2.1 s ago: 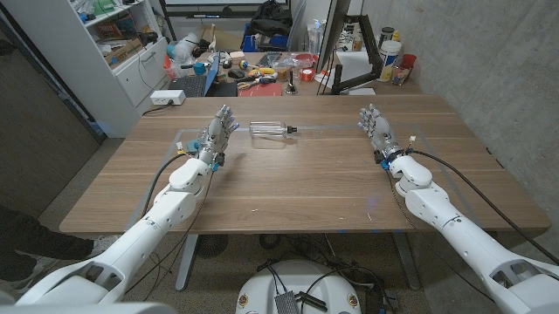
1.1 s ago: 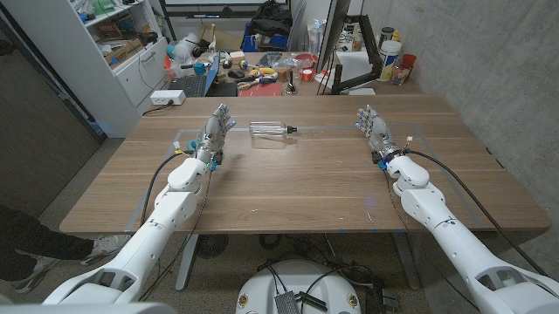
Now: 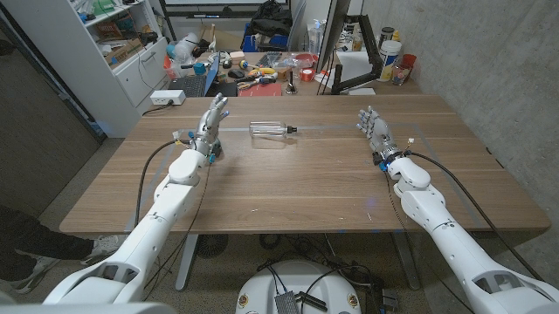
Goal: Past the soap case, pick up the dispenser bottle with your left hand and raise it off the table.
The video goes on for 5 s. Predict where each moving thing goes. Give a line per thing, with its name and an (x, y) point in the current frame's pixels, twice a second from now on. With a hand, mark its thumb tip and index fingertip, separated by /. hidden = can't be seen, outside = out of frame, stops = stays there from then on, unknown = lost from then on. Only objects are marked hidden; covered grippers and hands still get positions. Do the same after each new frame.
left robot hand: (229, 113)/(226, 98) (230, 103)/(225, 91) (232, 93)/(224, 84) (235, 89)/(226, 79) (240, 86)/(230, 74) (245, 84)/(233, 71) (249, 83)/(238, 69) (253, 82)/(242, 68) (256, 83)/(246, 67) (260, 84)/(251, 66) (262, 85)/(254, 67)
right robot hand: (357, 126)/(362, 112) (358, 126)/(362, 112) (359, 126)/(363, 112) (359, 126)/(364, 112) (360, 127)/(365, 113) (361, 127)/(366, 113) (363, 128)/(368, 114) (365, 129)/(370, 115) stops

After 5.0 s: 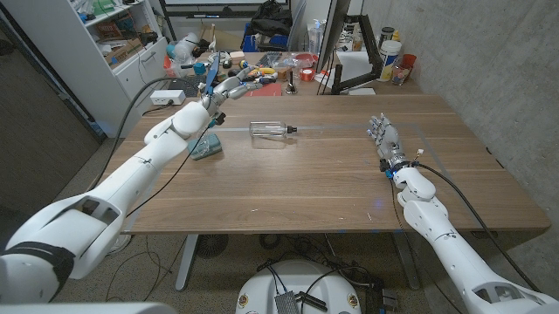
left robot hand: (262, 85)/(254, 67) (264, 86)/(258, 68) (265, 88)/(259, 69) (266, 91)/(262, 72) (268, 94)/(264, 74) (270, 97)/(266, 76) (272, 98)/(268, 77) (274, 102)/(270, 80) (273, 106)/(272, 84) (272, 110)/(274, 90) (271, 113)/(275, 93)

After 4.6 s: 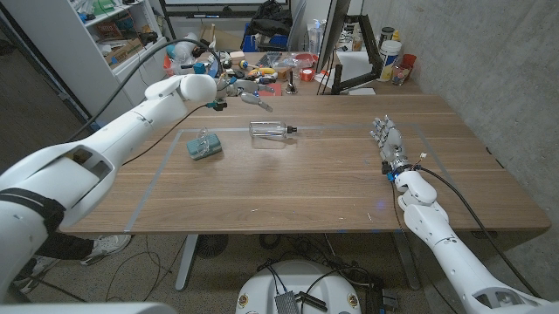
left robot hand: (272, 111)/(274, 91) (271, 114)/(275, 94) (271, 117)/(275, 97) (271, 121)/(276, 99) (270, 123)/(277, 101) (270, 125)/(278, 102) (270, 127)/(278, 104) (270, 130)/(279, 106) (268, 132)/(278, 108) stops

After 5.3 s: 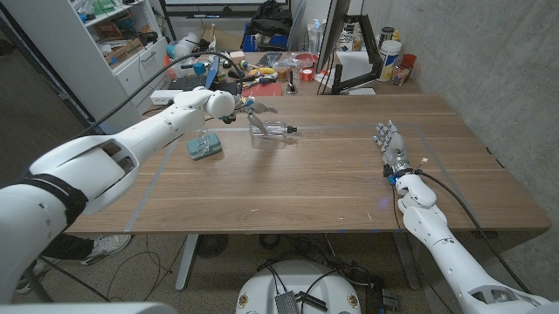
clear dispenser bottle with black cap: (271, 130) (271, 130) (271, 130) (270, 131) (269, 132) (270, 132) (268, 132) (267, 130) (266, 126) (266, 122) (266, 119)
left robot hand: (266, 134)/(278, 112) (266, 135)/(278, 113) (265, 135)/(277, 115) (265, 136)/(275, 119) (264, 136)/(273, 123) (264, 137)/(274, 125) (264, 138)/(271, 127) (266, 138)/(269, 124) (266, 135)/(268, 120) (266, 131)/(267, 116) (267, 128)/(267, 112)

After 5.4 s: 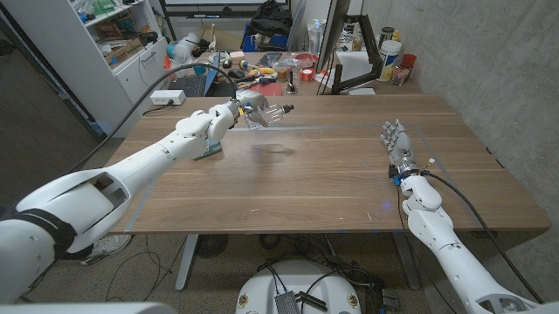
clear dispenser bottle with black cap: (266, 116) (266, 112) (264, 107) (262, 103) (260, 99) (259, 96) (259, 92) (258, 88) (257, 85) (256, 81) (254, 78)
left robot hand: (267, 126)/(266, 109) (266, 122)/(265, 105) (266, 119)/(263, 101) (265, 115)/(261, 97) (264, 110)/(259, 92) (264, 106)/(257, 88) (264, 103)/(255, 84) (264, 99)/(255, 80) (264, 95)/(254, 76) (263, 92)/(252, 73) (261, 87)/(249, 70)

